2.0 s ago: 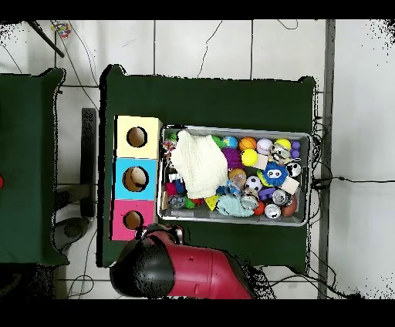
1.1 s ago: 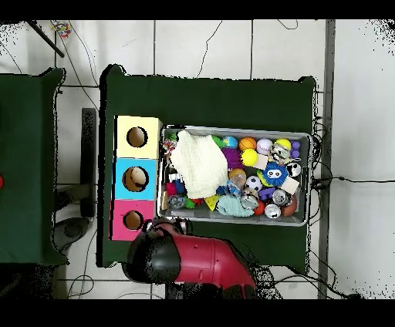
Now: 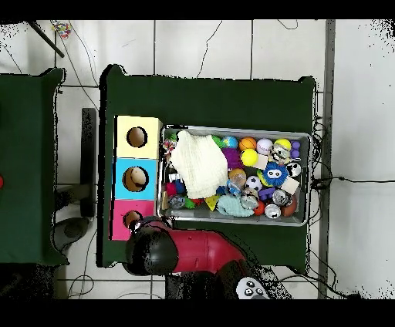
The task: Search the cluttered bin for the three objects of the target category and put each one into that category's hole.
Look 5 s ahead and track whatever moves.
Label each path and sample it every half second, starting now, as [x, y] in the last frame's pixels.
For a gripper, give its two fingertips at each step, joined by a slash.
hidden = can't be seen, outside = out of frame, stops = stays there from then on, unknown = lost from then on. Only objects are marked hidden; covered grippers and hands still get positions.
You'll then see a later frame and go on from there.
gripper: [146, 220]/[159, 218] [151, 218]/[164, 216] [166, 215]/[180, 213] [166, 225]/[179, 222] [166, 238]/[178, 235] [172, 244]/[184, 240] [174, 243]/[185, 239] [175, 235]/[187, 231] [175, 219]/[187, 215] [172, 200]/[184, 196] [168, 174]/[180, 171]

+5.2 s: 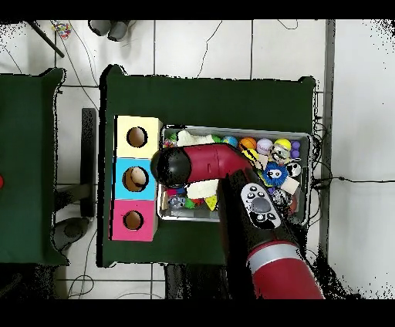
multicoloured knotted ball: [171, 146] [171, 146] [171, 146] [171, 146] hidden hidden [171, 149] [171, 153] [171, 159] [172, 162] [172, 163]
gripper: [170, 164]/[181, 160] [187, 141]/[198, 139] [200, 137]/[211, 135] [179, 143]/[190, 139] [178, 143]/[189, 139] [179, 142]/[190, 139] [182, 144]/[192, 140] [186, 152]/[197, 149] [185, 157]/[195, 154] [185, 162]/[195, 158] [185, 164]/[194, 159]

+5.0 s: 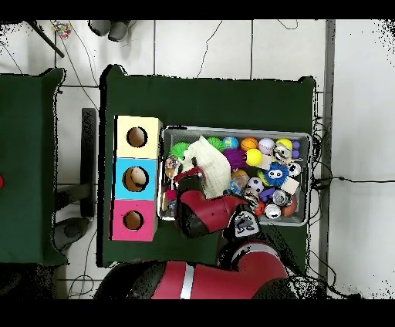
cream knitted cloth: [204, 168] [206, 170] [208, 174] [210, 185] [211, 187] [211, 190] [210, 192] [209, 193] [209, 193] [209, 193] [205, 193]
green spiky ball: [181, 152] [182, 154] [185, 158] [192, 161] [192, 162] [192, 162] [191, 162] stops
multicoloured knotted ball: [172, 163] [173, 166] [177, 171] [186, 175] [187, 177] [186, 177] [184, 176] stops
gripper: [185, 164]/[194, 159] [186, 166]/[195, 161] [191, 172]/[201, 167] [202, 188]/[211, 183] [203, 189]/[212, 184] [201, 192]/[210, 187] [196, 192]/[205, 187] [193, 195]/[203, 191] [192, 195]/[203, 192] [189, 197]/[199, 194] [177, 199]/[187, 195]

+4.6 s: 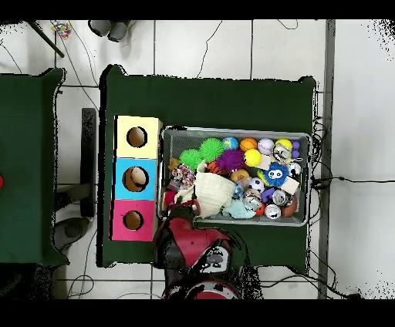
gripper: [185, 197]/[195, 194] [175, 199]/[186, 195] [168, 203]/[179, 199] [168, 204]/[179, 200] [169, 206]/[180, 202] [169, 206]/[179, 202] [169, 206]/[180, 202] [169, 204]/[180, 200] [170, 205]/[180, 201] [171, 204]/[181, 200] [169, 207]/[180, 203]

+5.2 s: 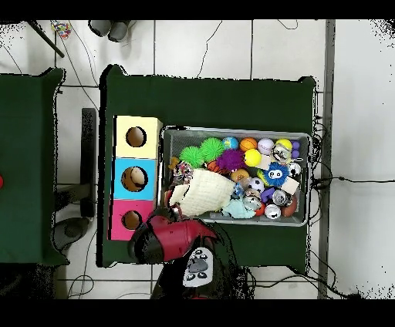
multicoloured knotted ball: [183, 172] [183, 171] [183, 168] hidden hidden hidden hidden [175, 147] stops
gripper: [168, 208]/[179, 204] [167, 206]/[178, 202] [169, 185]/[180, 182] [166, 157]/[177, 155] [166, 151]/[178, 148] [167, 147]/[178, 145] [166, 140]/[177, 138] [162, 144]/[174, 141] [164, 158]/[175, 155] [166, 180]/[177, 178] [164, 196]/[176, 195]

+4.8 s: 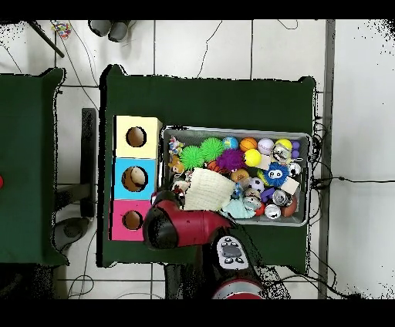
cream knitted cloth: [204, 191] [204, 193] [204, 193] [204, 193] [204, 192] [203, 190] [201, 186] [195, 177] [191, 171] stops
green spiky ball: [192, 157] [192, 157] [192, 157] [192, 157] [192, 157] [192, 157] hidden [194, 152] stops
gripper: [166, 189]/[178, 187] [165, 206]/[176, 204] [163, 207]/[175, 205] [162, 207]/[174, 206] [163, 208]/[175, 207] [175, 194]/[187, 194] [183, 172]/[195, 172] [180, 140]/[191, 138] [177, 134]/[188, 132] stops

